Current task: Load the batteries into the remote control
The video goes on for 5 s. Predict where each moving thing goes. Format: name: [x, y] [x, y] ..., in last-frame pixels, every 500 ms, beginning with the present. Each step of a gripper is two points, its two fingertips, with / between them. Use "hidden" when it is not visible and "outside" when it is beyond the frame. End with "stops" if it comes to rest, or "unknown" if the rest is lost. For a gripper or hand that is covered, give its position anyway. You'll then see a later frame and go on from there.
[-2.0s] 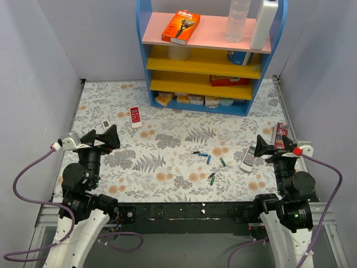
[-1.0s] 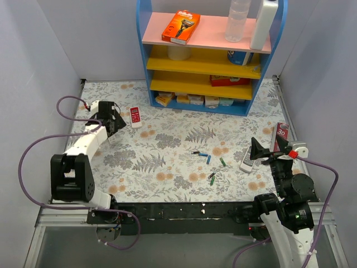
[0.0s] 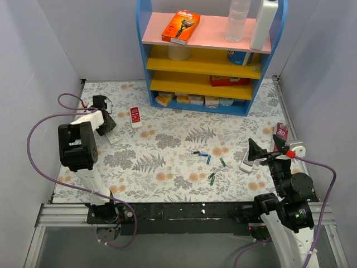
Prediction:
white remote control: [109, 132] [132, 129] [151, 134] [165, 143] [168, 146] [170, 148] [171, 149] [173, 148] [171, 150] [170, 152] [167, 155]
robot's left gripper: [105, 134]/[111, 129] [125, 131]/[130, 126] [151, 133]/[154, 129] [166, 141]/[167, 140] [170, 143]/[169, 143] [172, 145]/[171, 145] [170, 142]/[172, 142] [163, 139]/[175, 135] [163, 144]/[175, 141] [169, 144]/[174, 143] [168, 145]/[170, 144]
robot's right gripper: [250, 138]/[273, 134] [239, 139]/[258, 135] [214, 145]/[225, 143] [180, 160]/[187, 156] [170, 164]/[174, 158] [169, 163]/[170, 159] [172, 162]/[174, 159] [173, 162]/[178, 159] [174, 163]/[179, 160] [171, 165]/[177, 161] [171, 166]/[180, 158]

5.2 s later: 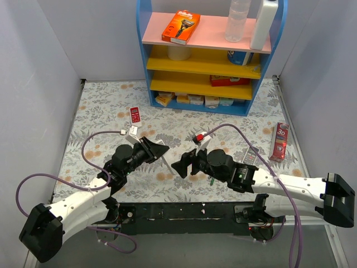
white remote control: [166, 157] [166, 157] [166, 156] [165, 155] [165, 153] [165, 152] [165, 151] [165, 149] [165, 148] [166, 151] [167, 152]
white battery cover: [171, 166] [171, 165] [172, 164] [172, 163] [172, 162] [172, 160] [172, 160] [172, 157] [172, 156] [173, 160] [173, 161]
robot's left gripper: [166, 147]/[168, 146] [166, 147]/[167, 145] [165, 146]/[165, 145] [164, 145]/[165, 144] [165, 142]/[166, 142] [164, 142]/[165, 141] [163, 141]/[164, 139] [160, 138]/[160, 137] [162, 139]/[163, 138] [165, 141]/[165, 140] [166, 142]/[166, 141]
robot's right gripper: [172, 164]/[184, 154] [170, 160]/[182, 159] [171, 159]/[180, 159] [170, 158]/[177, 158] [172, 157]/[177, 158] [172, 157]/[177, 158] [173, 155]/[178, 157] [179, 161]/[186, 163] [178, 156]/[190, 155] [171, 150]/[183, 149] [169, 152]/[180, 152]

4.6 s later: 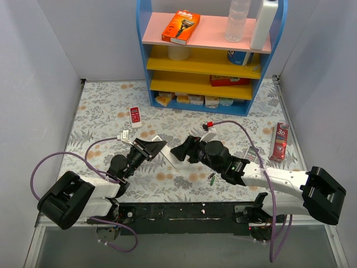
white remote control: [167, 152] [167, 152] [167, 152] [167, 152] [166, 153] [165, 153] [166, 152] [168, 140] [170, 142] [172, 145] [171, 146]
white battery cover: [173, 161] [173, 161] [173, 161] [173, 161] [173, 161] [172, 161] [172, 161] [174, 149] [175, 152] [176, 155] [174, 156]
robot's left gripper: [165, 142]/[166, 141] [166, 142]/[166, 142] [166, 142]/[167, 142] [166, 142]/[167, 142] [166, 142]/[167, 142] [164, 143]/[165, 142] [163, 145]/[165, 143] [167, 131]/[168, 130] [170, 133]/[172, 131] [172, 136]/[174, 135] [173, 138]/[175, 137]
robot's right gripper: [171, 150]/[183, 150] [169, 152]/[179, 152] [169, 153]/[179, 153] [170, 154]/[177, 154] [171, 155]/[175, 155] [170, 156]/[174, 157] [175, 163]/[180, 163] [178, 163]/[188, 152] [181, 169]/[185, 149] [179, 168]/[180, 148] [174, 167]/[174, 148]

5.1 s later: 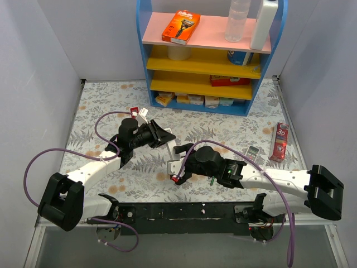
white remote control: [171, 146] [171, 146] [170, 145] [168, 147] [166, 147] [163, 146] [163, 145] [159, 145] [152, 145] [143, 144] [142, 145]
white battery cover: [174, 156] [173, 156] [172, 155] [172, 156] [172, 155] [170, 154] [171, 155] [173, 157] hidden hidden [181, 165]
robot's left gripper: [173, 138]/[175, 136] [173, 138]/[175, 137] [171, 137]/[173, 136] [171, 139]/[172, 137] [165, 139]/[166, 137] [162, 138]/[163, 136] [161, 137]/[162, 135] [161, 136]/[162, 135] [148, 137]/[150, 135] [134, 137]/[136, 136] [136, 137]/[138, 136]
robot's right gripper: [173, 167]/[173, 148] [172, 164]/[172, 149] [172, 163]/[172, 151] [172, 167]/[172, 149] [173, 165]/[181, 146] [172, 167]/[184, 154] [172, 164]/[180, 156] [174, 162]/[178, 158] [182, 168]/[185, 164] [187, 172]/[190, 169] [185, 171]/[189, 168]

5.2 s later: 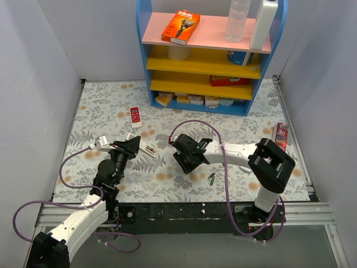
white remote control: [142, 145] [143, 144] [147, 146] [152, 150] stops
robot's left gripper: [136, 137]/[138, 136] [136, 136]/[138, 135] [143, 136]/[145, 135] [151, 139]/[153, 140] stops
robot's right gripper: [185, 171]/[189, 168] [184, 173]/[194, 166] [189, 168]/[204, 159] [199, 165]/[215, 161] [205, 153]/[214, 153] [204, 155]/[211, 154] [208, 158]/[212, 158] [209, 159]/[214, 158] [208, 160]/[216, 158] [199, 150]/[206, 146] [196, 156]/[202, 151]

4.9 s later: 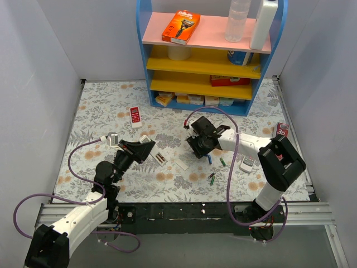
robot's right gripper: [197, 156]/[203, 151] [194, 159]/[198, 155] [191, 160]/[197, 155] [198, 156]/[206, 156] [200, 157]/[206, 158] [201, 157]/[206, 159] [201, 155]/[209, 156] [197, 146]/[204, 142] [199, 151]/[203, 147] [203, 150]/[203, 149] [206, 149]/[206, 149]

